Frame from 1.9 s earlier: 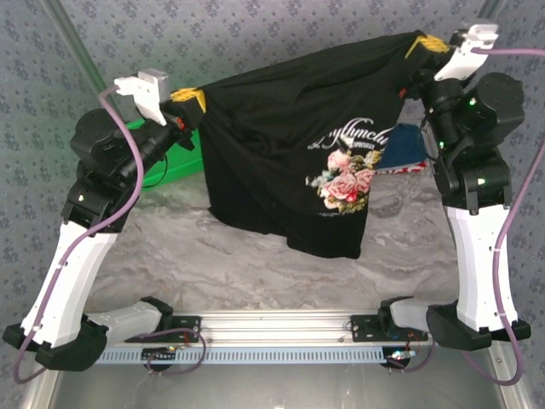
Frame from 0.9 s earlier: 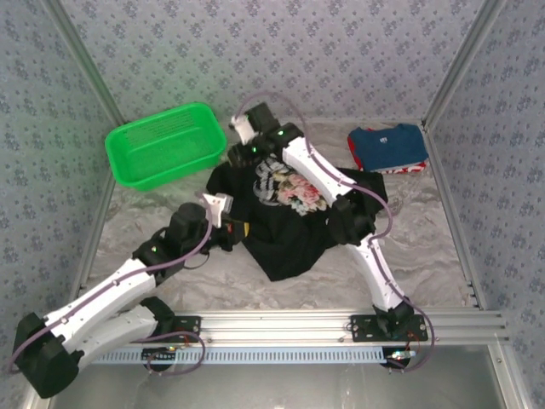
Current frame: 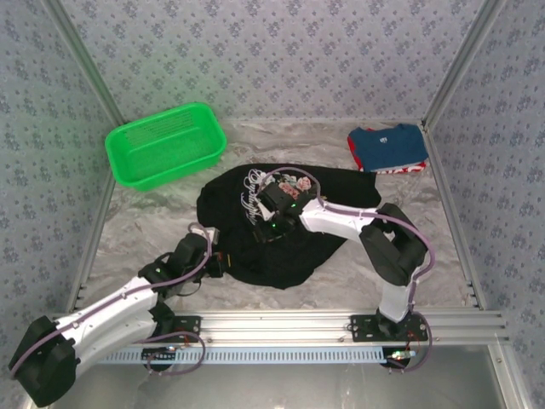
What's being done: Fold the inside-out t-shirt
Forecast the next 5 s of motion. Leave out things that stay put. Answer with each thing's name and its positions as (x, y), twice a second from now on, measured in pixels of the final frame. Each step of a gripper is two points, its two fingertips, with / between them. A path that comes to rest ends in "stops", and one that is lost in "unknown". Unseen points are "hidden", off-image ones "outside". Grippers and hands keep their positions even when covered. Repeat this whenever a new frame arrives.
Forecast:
black floral t-shirt: (278, 217) (278, 217) (278, 217) (278, 217) (278, 217) (278, 217) (278, 217) (278, 217) (294, 212) (303, 211) (302, 218)
green plastic basket: (165, 146) (165, 146) (165, 145) (161, 147) (151, 153) (143, 152) (135, 151) (128, 149) stops
robot's left gripper: (227, 259)/(227, 259) (219, 247)/(234, 247) (186, 185)/(205, 181) (162, 163)/(183, 172) (172, 171)/(180, 174) (162, 158)/(167, 159) (161, 152)/(180, 154) (233, 222)/(251, 230) (244, 212)/(244, 212) (235, 193)/(235, 193) (225, 237)/(225, 237)
robot's right gripper: (260, 236)/(267, 233) (280, 222)/(281, 222) (280, 219)/(281, 219) (282, 215)/(282, 215) (281, 214)/(281, 214) (281, 214)/(281, 214) (282, 214)/(282, 214) (284, 215)/(284, 215) (295, 205)/(295, 205) (318, 170)/(319, 169) (291, 206)/(301, 202)

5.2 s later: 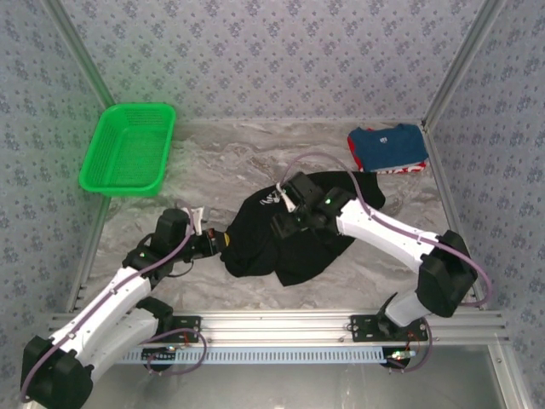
robot's left gripper: (227, 239)/(227, 239) (226, 237)/(226, 237) (221, 245)/(238, 248) (275, 249)/(282, 256) (269, 211)/(269, 211) (269, 217)/(269, 217) (262, 213)/(262, 213) (241, 202)/(254, 206) (268, 232)/(277, 240) (278, 228)/(278, 228) (273, 214)/(273, 214)
robot's right gripper: (280, 225)/(298, 217) (287, 237)/(288, 237) (316, 255)/(317, 255) (315, 250)/(315, 250) (325, 240)/(325, 240) (298, 243)/(314, 234) (291, 232)/(293, 230) (286, 226)/(286, 226) (286, 222)/(287, 222) (288, 222)/(289, 221) (302, 202)/(308, 200)

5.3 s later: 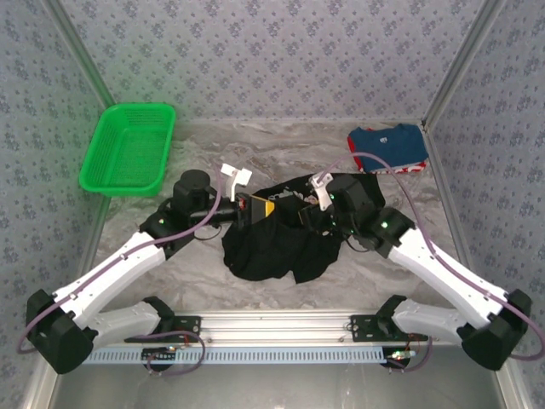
robot's left gripper: (273, 206)/(273, 206) (274, 207)/(274, 207) (274, 207)/(274, 207) (274, 208)/(274, 208) (258, 201)/(258, 201) (250, 199)/(256, 201) (267, 221)/(272, 226) (274, 211)/(279, 215) (278, 212)/(282, 215) (277, 208)/(277, 208) (274, 196)/(274, 196)
robot's right gripper: (304, 211)/(316, 205) (288, 227)/(293, 224) (293, 220)/(303, 215) (283, 215)/(298, 207) (294, 208)/(294, 208) (287, 211)/(287, 211) (285, 204)/(285, 204) (286, 202)/(286, 202) (287, 203)/(287, 203) (298, 198)/(301, 197) (293, 213)/(302, 205)

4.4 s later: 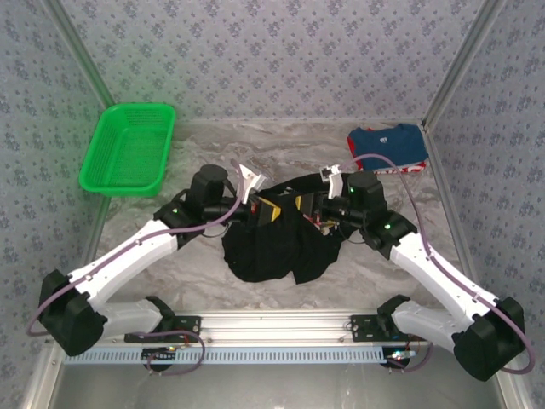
robot's left gripper: (279, 211)/(279, 211) (275, 198)/(275, 198) (274, 193)/(274, 193) (274, 192)/(274, 192) (274, 191)/(274, 191) (246, 187)/(258, 190) (270, 196)/(283, 204) (276, 191)/(276, 191) (275, 195)/(275, 195) (274, 196)/(274, 196) (261, 221)/(262, 222)
robot's right gripper: (297, 200)/(298, 199) (295, 209)/(305, 202) (273, 225)/(279, 215) (270, 215)/(273, 211) (278, 206)/(279, 206) (285, 182)/(285, 181) (281, 180)/(281, 180) (295, 186)/(303, 183) (304, 206)/(318, 199) (304, 205)/(306, 204) (313, 214)/(314, 214)

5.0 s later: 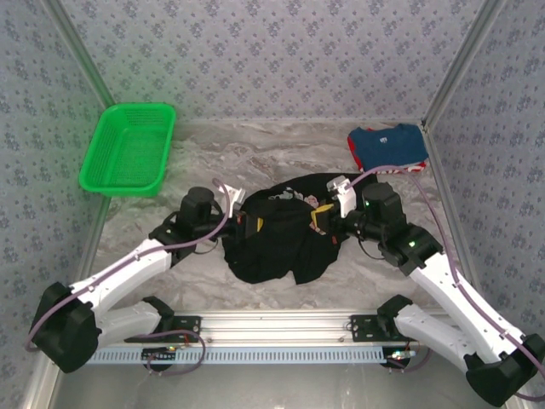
black floral t-shirt: (297, 225) (297, 225) (297, 225) (297, 225) (297, 225) (297, 227) (296, 228) (295, 222) (286, 184) (277, 146) (279, 163)
robot's left gripper: (261, 220)/(262, 221) (250, 230)/(260, 233) (274, 215)/(286, 221) (294, 219)/(298, 222) (262, 199)/(262, 199) (218, 261)/(231, 259) (229, 206)/(249, 202) (252, 199)/(262, 197) (238, 136)/(238, 136) (241, 193)/(247, 196) (235, 212)/(252, 214)
robot's right gripper: (313, 214)/(314, 214) (311, 222)/(311, 222) (324, 236)/(325, 236) (332, 237)/(333, 237) (338, 225)/(338, 225) (305, 272)/(313, 267) (328, 187)/(346, 189) (322, 183)/(331, 183) (328, 134)/(328, 134) (351, 178)/(362, 179) (298, 216)/(313, 214)

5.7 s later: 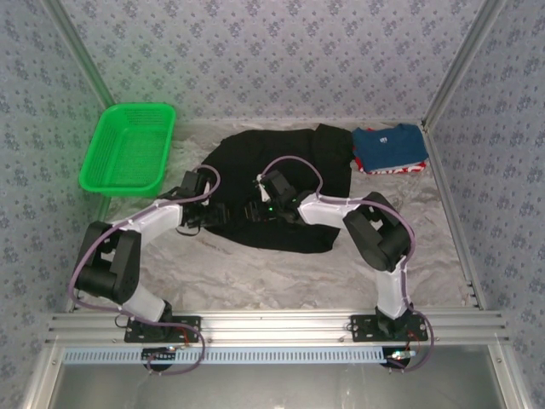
black floral t-shirt: (282, 187) (289, 193) (297, 199) (301, 201) (302, 200) stops
robot's left gripper: (205, 220)/(223, 216) (228, 221)/(228, 221) (249, 214)/(251, 214) (279, 240)/(290, 250) (275, 214)/(275, 214) (273, 215)/(273, 215) (273, 216)/(273, 216) (257, 209)/(257, 209) (255, 222)/(267, 228) (273, 229)/(283, 235) (278, 224)/(278, 224)
robot's right gripper: (250, 211)/(261, 209) (274, 212)/(275, 212) (305, 222)/(306, 222) (317, 223)/(317, 223) (325, 221)/(325, 221) (305, 234)/(313, 229) (287, 241)/(294, 236) (292, 221)/(292, 221) (282, 205)/(282, 205) (284, 204)/(285, 204) (304, 197)/(305, 197)

